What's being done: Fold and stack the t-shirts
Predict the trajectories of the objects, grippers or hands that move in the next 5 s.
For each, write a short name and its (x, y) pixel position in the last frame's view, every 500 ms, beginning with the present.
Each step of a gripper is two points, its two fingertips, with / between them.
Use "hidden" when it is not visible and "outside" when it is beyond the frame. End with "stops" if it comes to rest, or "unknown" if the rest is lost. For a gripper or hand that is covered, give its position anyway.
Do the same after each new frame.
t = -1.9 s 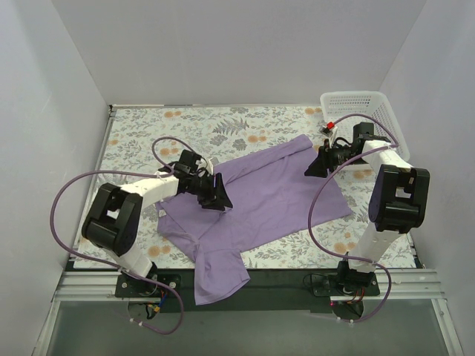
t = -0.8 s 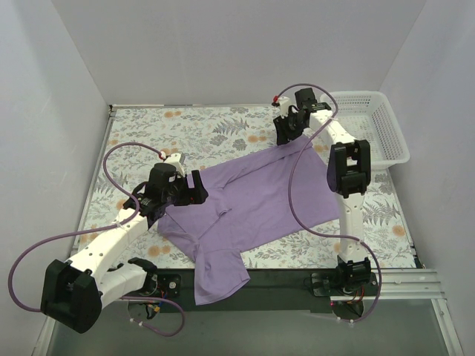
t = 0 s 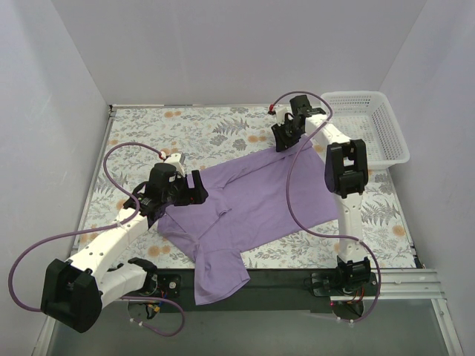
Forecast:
purple t-shirt: (249, 207) (249, 207) (249, 207) (249, 207) (249, 207) (249, 207) (249, 207) (245, 205) (231, 200) (223, 196) (223, 196)
robot's left gripper: (185, 195)/(207, 193) (185, 195)/(207, 193) (185, 195)/(207, 193) (185, 195)/(208, 194) (186, 195)/(208, 194) (168, 194)/(190, 185) (149, 197)/(158, 185) (155, 185)/(157, 184) (143, 164)/(145, 162) (130, 156)/(139, 144) (142, 172)/(151, 160)
robot's right gripper: (277, 151)/(281, 148) (278, 153)/(285, 148) (281, 157)/(288, 153) (287, 161)/(293, 156) (294, 168)/(299, 164) (273, 162)/(276, 157) (283, 176)/(286, 172) (291, 171)/(294, 167) (295, 159)/(299, 155) (289, 139)/(299, 135) (294, 144)/(304, 140)

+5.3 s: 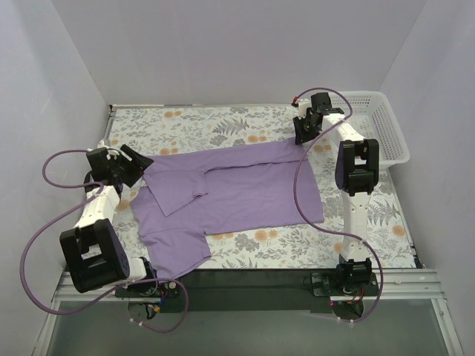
purple t-shirt: (223, 196) (230, 189) (232, 188) (232, 188) (232, 188) (232, 188) (232, 187) (235, 183) (237, 179) stops
robot's left gripper: (143, 172)/(152, 160) (142, 172)/(152, 160) (147, 176)/(156, 164) (144, 172)/(160, 159) (141, 178)/(156, 162) (141, 182)/(157, 166) (144, 183)/(158, 169) (175, 199)/(182, 187) (200, 222)/(210, 214) (206, 232)/(219, 230) (203, 228)/(213, 228)
robot's right gripper: (296, 143)/(299, 142) (300, 132)/(300, 132) (295, 139)/(308, 132) (254, 199)/(251, 180) (225, 253)/(214, 238) (207, 258)/(200, 248) (205, 251)/(205, 251) (211, 216)/(211, 216) (210, 209)/(210, 209) stops

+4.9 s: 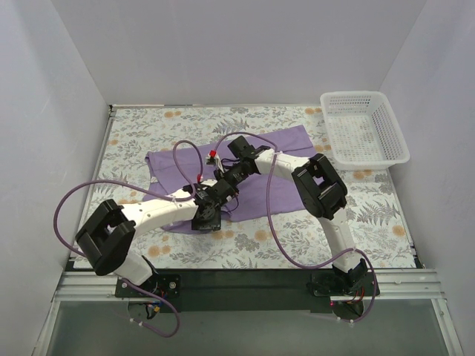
robot's left gripper: (202, 229)/(213, 229) (202, 207)/(226, 208) (223, 222)/(236, 231) (213, 231)/(226, 238) (213, 237)/(222, 242) (218, 239)/(219, 240) (223, 227)/(225, 228) (225, 227)/(226, 228) (223, 228)/(224, 229) (220, 219)/(221, 221) (198, 203)/(200, 204)
robot's right gripper: (213, 206)/(213, 206) (216, 208)/(215, 201) (258, 180)/(258, 170) (280, 175)/(282, 166) (284, 173)/(286, 164) (288, 172)/(290, 164) (320, 211)/(320, 198) (331, 212)/(329, 201) (327, 203)/(327, 202) (329, 193)/(329, 193) (328, 177)/(328, 177)

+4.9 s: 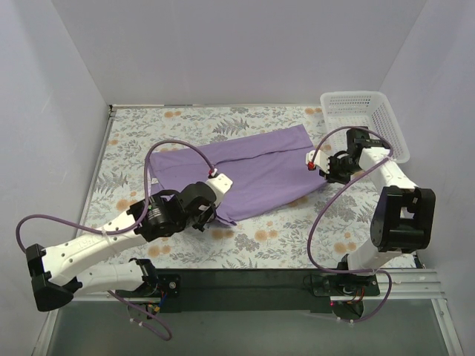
purple t-shirt: (238, 174) (238, 171) (237, 170) (239, 169) (236, 168) stops
robot's left gripper: (206, 211)/(208, 213) (186, 183)/(188, 184) (177, 177)/(179, 178) (170, 169)/(172, 170) (164, 153)/(166, 154) (162, 143)/(164, 143) (158, 143)/(160, 143) (161, 147)/(163, 147) (162, 145)/(163, 145) (166, 139)/(168, 139) (171, 136)/(172, 136)
robot's right gripper: (329, 182)/(329, 182) (327, 173)/(327, 173) (326, 168)/(326, 168) (318, 168)/(318, 168) (317, 162)/(317, 162) (313, 157)/(313, 157) (316, 156)/(316, 156) (314, 154)/(314, 154) (308, 148)/(310, 143) (291, 179)/(293, 173) (289, 181)/(290, 175)

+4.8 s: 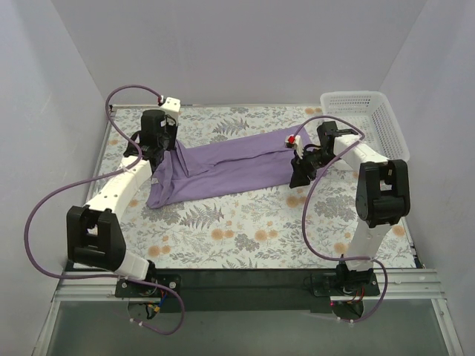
robot's left gripper: (169, 136)/(170, 136) (172, 135)/(174, 135) (175, 134)/(177, 135) (178, 138)/(179, 138) (153, 132)/(171, 131) (135, 182)/(157, 169) (134, 192)/(155, 178) (133, 192)/(154, 177) (133, 192)/(153, 178) (140, 192)/(158, 179) (153, 203)/(162, 195)
robot's right gripper: (289, 186)/(291, 181) (289, 182)/(290, 176) (288, 182)/(290, 176) (288, 182)/(290, 176) (272, 191)/(272, 183) (191, 183)/(191, 170) (194, 181)/(195, 171) (194, 172)/(194, 170) (207, 160)/(207, 160) (214, 154)/(222, 143) (246, 189)/(247, 175)

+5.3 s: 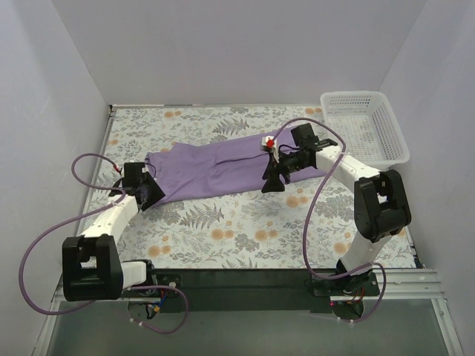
purple t-shirt: (235, 165) (235, 165) (235, 165) (235, 165) (235, 165) (234, 166) (234, 170) (237, 175) (243, 181) stops
robot's left gripper: (152, 202)/(161, 196) (151, 199)/(158, 195) (153, 197)/(155, 196) (150, 195)/(152, 194) (150, 195)/(152, 194) (142, 192)/(144, 191) (137, 194)/(138, 193) (145, 196)/(147, 195) (142, 205)/(152, 201) (149, 176)/(161, 168) (163, 168)/(165, 167)
robot's right gripper: (260, 191)/(261, 179) (272, 183)/(274, 171) (310, 173)/(318, 167) (317, 171)/(330, 166) (313, 172)/(325, 168) (318, 173)/(320, 173) (320, 181)/(320, 181) (328, 194)/(328, 194) (336, 205)/(343, 201) (307, 211)/(313, 198) (301, 209)/(305, 198)

